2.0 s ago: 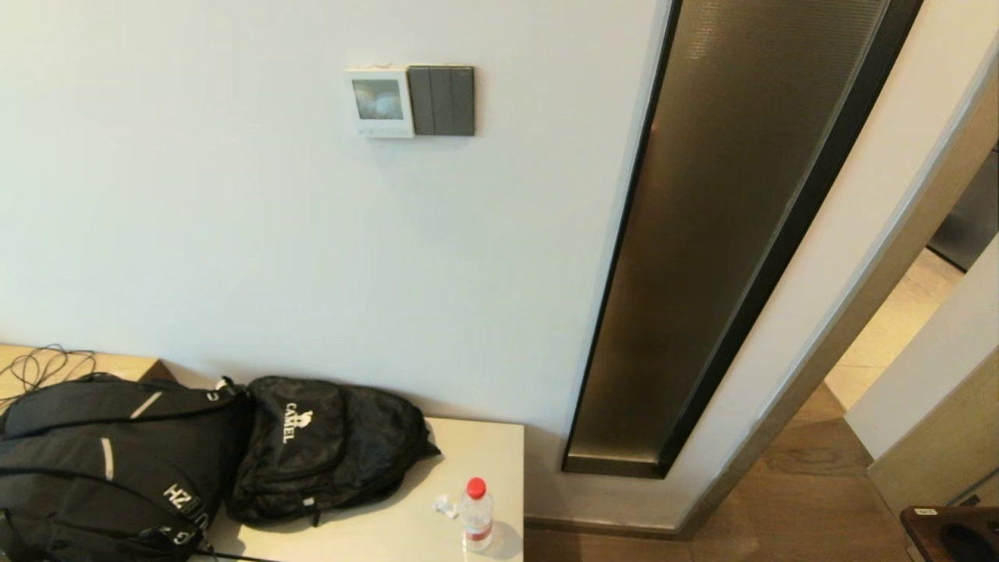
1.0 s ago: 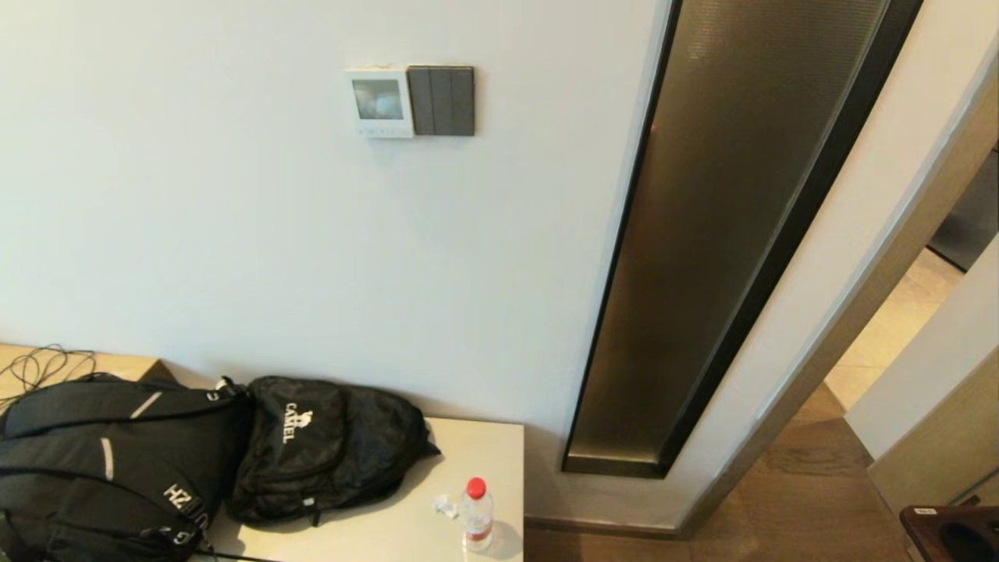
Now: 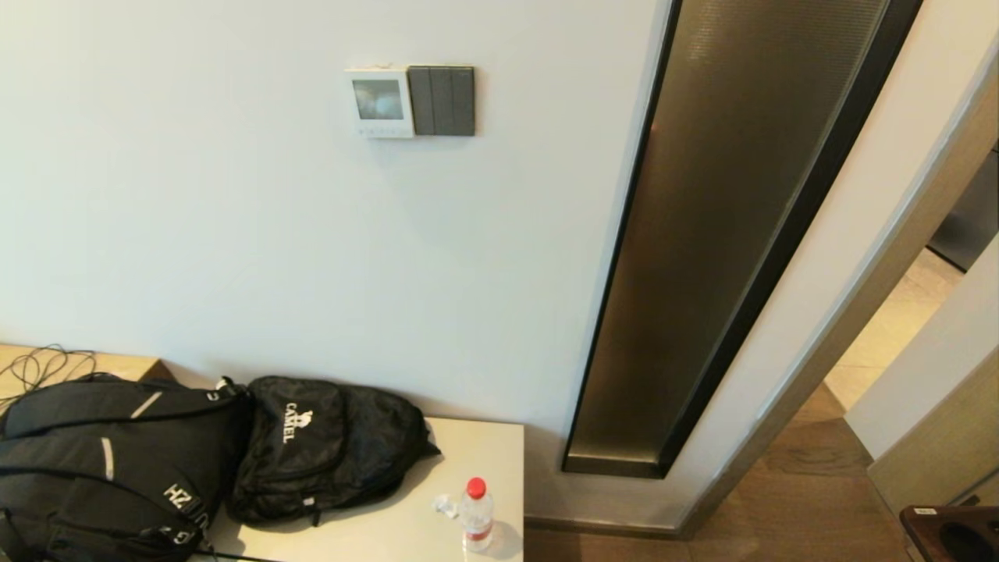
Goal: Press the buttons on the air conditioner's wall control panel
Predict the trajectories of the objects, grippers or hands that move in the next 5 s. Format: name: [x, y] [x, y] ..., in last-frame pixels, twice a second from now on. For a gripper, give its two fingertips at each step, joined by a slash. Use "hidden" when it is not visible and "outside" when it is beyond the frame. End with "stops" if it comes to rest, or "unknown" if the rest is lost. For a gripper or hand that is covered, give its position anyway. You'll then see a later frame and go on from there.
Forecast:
robot's left gripper: outside outside [132, 83]/[134, 82] [316, 93]/[318, 93] [386, 124]/[387, 124] [404, 134]/[405, 134] [409, 136]/[411, 136] [413, 131]/[414, 131] [412, 137]/[413, 137] [411, 127]/[412, 128] [410, 125]/[411, 125]

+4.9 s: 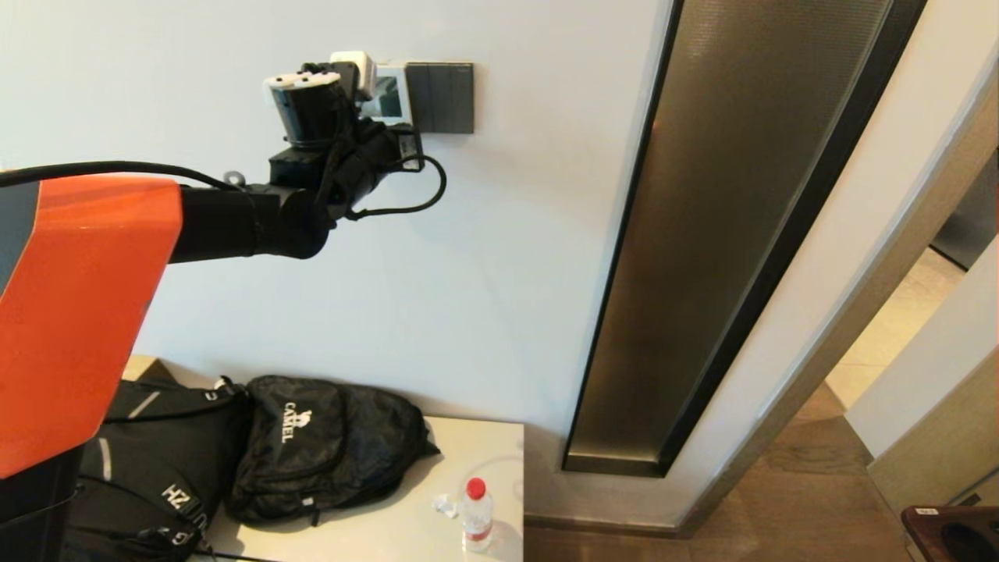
robot's left gripper: [409, 124]/[411, 124] [412, 130]/[413, 130] [402, 116]/[403, 116] [389, 125]/[390, 125] [376, 128]/[377, 128] stops

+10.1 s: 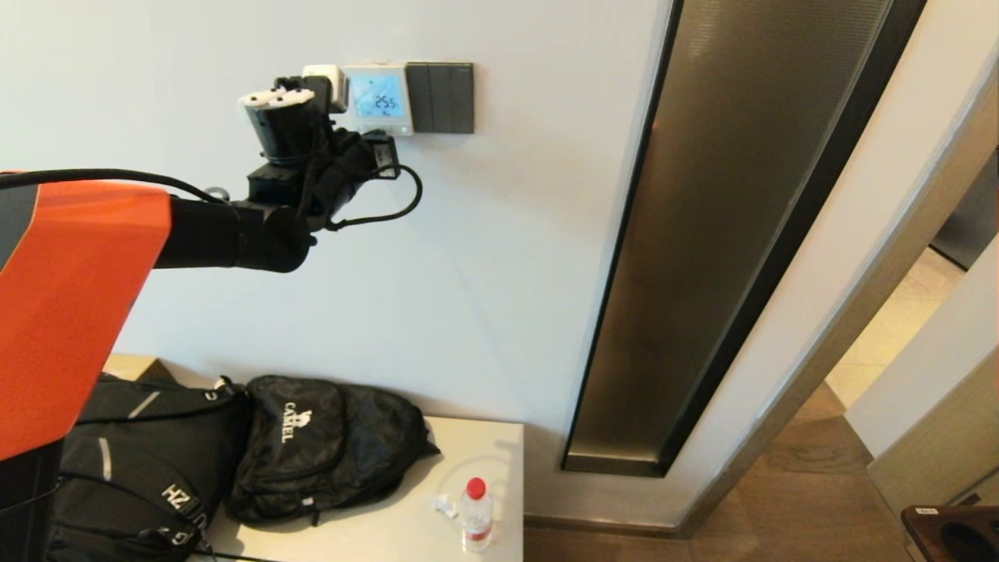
robot's left gripper: [384, 129]/[385, 129] [381, 129]/[382, 129] [378, 129]/[379, 129] [378, 124]/[379, 124] [388, 128]/[389, 128] [306, 160]/[308, 160] [36, 239]/[39, 239] outside outside outside outside

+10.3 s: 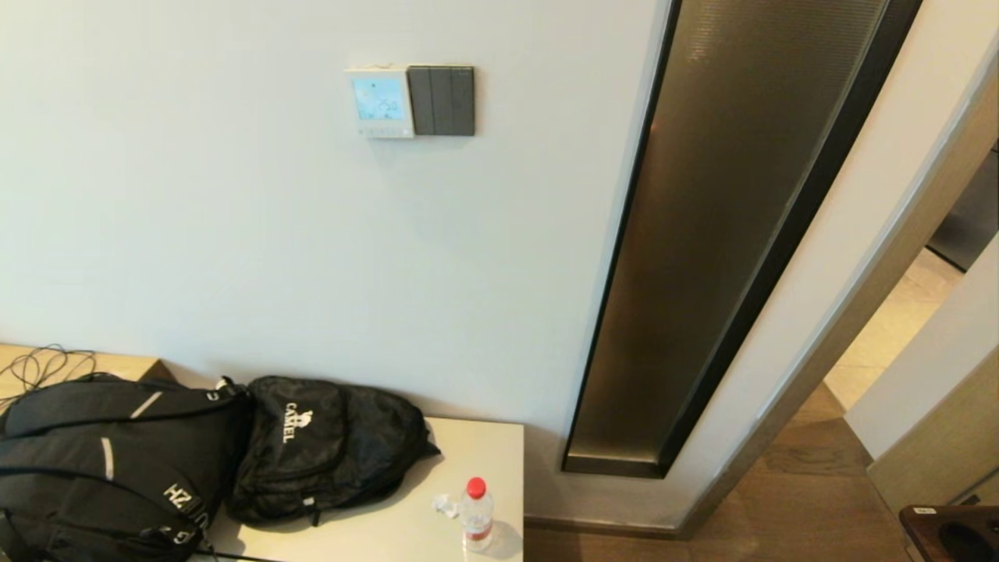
robot's left gripper: outside outside [172, 113]/[174, 113] [326, 118]/[327, 118] [386, 126]/[387, 126] [426, 132]/[427, 132] [418, 128]/[419, 129] [405, 120]/[406, 120] [409, 125]/[410, 125] stops

